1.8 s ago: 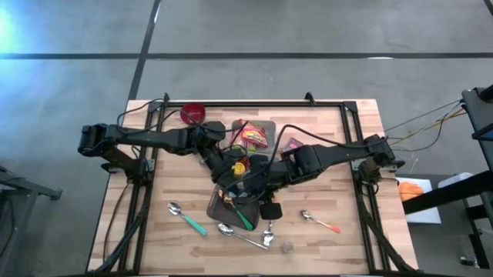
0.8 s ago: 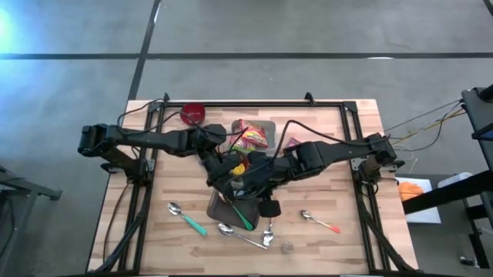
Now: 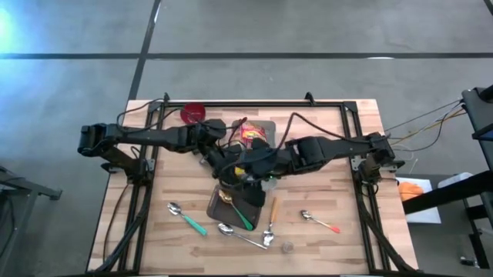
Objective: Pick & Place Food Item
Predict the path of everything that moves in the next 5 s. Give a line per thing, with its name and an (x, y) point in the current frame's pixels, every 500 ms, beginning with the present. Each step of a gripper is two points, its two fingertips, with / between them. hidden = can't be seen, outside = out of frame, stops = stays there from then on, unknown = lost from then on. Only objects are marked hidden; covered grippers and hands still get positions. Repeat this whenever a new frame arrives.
silver spoon with light teal handle: (253, 168) (255, 143) (248, 124) (242, 116) (240, 113) (238, 114) (240, 118) hidden hidden (240, 207) (240, 206)
robot's left gripper: (240, 190)/(240, 190) (244, 165)/(244, 165) (242, 134)/(242, 134) (239, 136)/(238, 137) (240, 134)/(240, 135) (241, 133)/(240, 135) (238, 137)/(231, 144) (210, 137)/(210, 145) (192, 148)/(195, 157) (182, 151)/(184, 161) (178, 152)/(180, 161)
robot's right gripper: (235, 184)/(238, 169) (254, 155)/(257, 147) (248, 138)/(252, 133) (239, 127)/(249, 118) (232, 124)/(243, 114) (235, 116)/(236, 116) (236, 122)/(236, 121) (241, 148)/(241, 147) (236, 192)/(237, 191) (236, 207)/(236, 206) (237, 210)/(238, 209)

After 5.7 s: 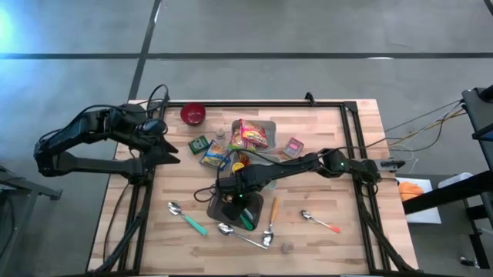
robot's left gripper: (178, 152)/(180, 161) (179, 152)/(180, 161) (178, 152)/(180, 161) (187, 157)/(191, 166) (203, 139)/(210, 147) (208, 129)/(216, 138) (215, 123)/(222, 134) (216, 128)/(221, 139) (218, 131)/(222, 138) (213, 134)/(216, 140) (211, 129)/(215, 135)
robot's right gripper: (240, 206)/(241, 206) (241, 207)/(242, 205) (233, 209)/(240, 202) (230, 200)/(238, 192) (250, 177)/(258, 166) (281, 162)/(289, 153) (292, 161)/(300, 153) stops

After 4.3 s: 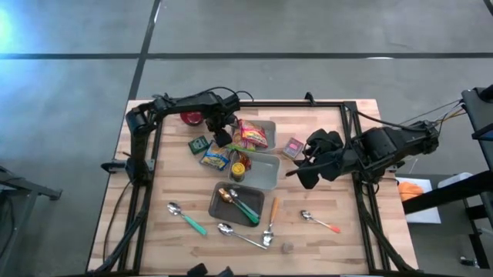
robot's left gripper: (216, 133)/(220, 139) (211, 129)/(215, 134) (220, 133)/(224, 140) (237, 145)/(241, 151) (248, 156)/(251, 163) (256, 169)/(256, 178) (251, 172)/(249, 180) (247, 171)/(246, 179) stops
robot's right gripper: (294, 162)/(302, 154) (294, 163)/(302, 154) (294, 163)/(302, 154) (295, 163)/(302, 154) (298, 168)/(305, 158) (300, 174)/(307, 163) (303, 179)/(309, 168) stops

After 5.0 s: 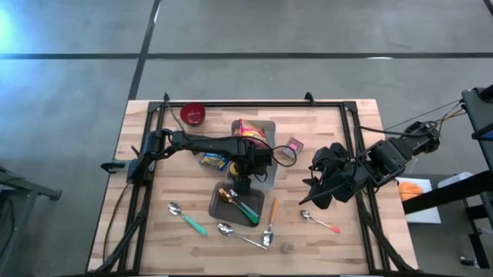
blue snack bag: (216, 156) (216, 156) (216, 156) (216, 156) (215, 158) (215, 158) (214, 159) (213, 154) (218, 139) (232, 115) (245, 107)
robot's left gripper: (248, 169)/(246, 181) (249, 165)/(247, 179) (237, 145)/(242, 157) (205, 138)/(215, 143) (209, 138)/(218, 144) (211, 144)/(219, 149) (215, 147)/(216, 147) (213, 145)/(213, 145) (213, 130)/(213, 130) (226, 101)/(226, 101) (237, 94)/(237, 94)

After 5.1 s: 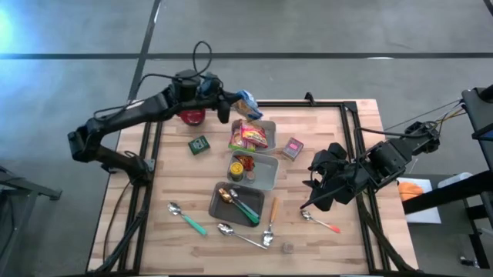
blue snack bag: (247, 105) (265, 118) (267, 133) (266, 135) stops
robot's left gripper: (241, 96)/(241, 96) (262, 107)/(262, 107) (269, 121)/(269, 121) (269, 115)/(269, 115) (264, 136)/(264, 136) (262, 136)/(262, 136) (265, 131)/(265, 131) (259, 139)/(259, 139) (262, 137)/(262, 137) (260, 133)/(260, 136) (259, 117)/(261, 128)
robot's right gripper: (303, 182)/(308, 170) (302, 183)/(307, 172) (300, 189)/(305, 177) (301, 194)/(306, 181) (301, 194)/(305, 182) (301, 196)/(305, 184) (302, 198)/(306, 186) stops

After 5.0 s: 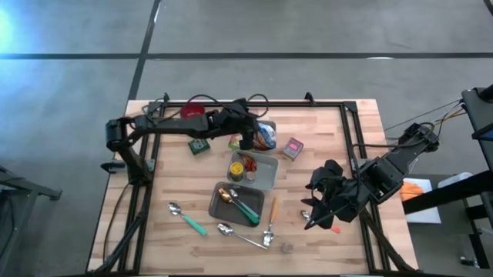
robot's left gripper: (259, 117)/(261, 128) (266, 144)/(267, 145) (273, 143)/(273, 144) (268, 146)/(268, 146) (261, 140)/(261, 140) (265, 147)/(265, 147) (239, 139)/(242, 147) (199, 138)/(209, 152) (192, 137)/(202, 150) (193, 137)/(200, 151) (192, 143)/(198, 158)

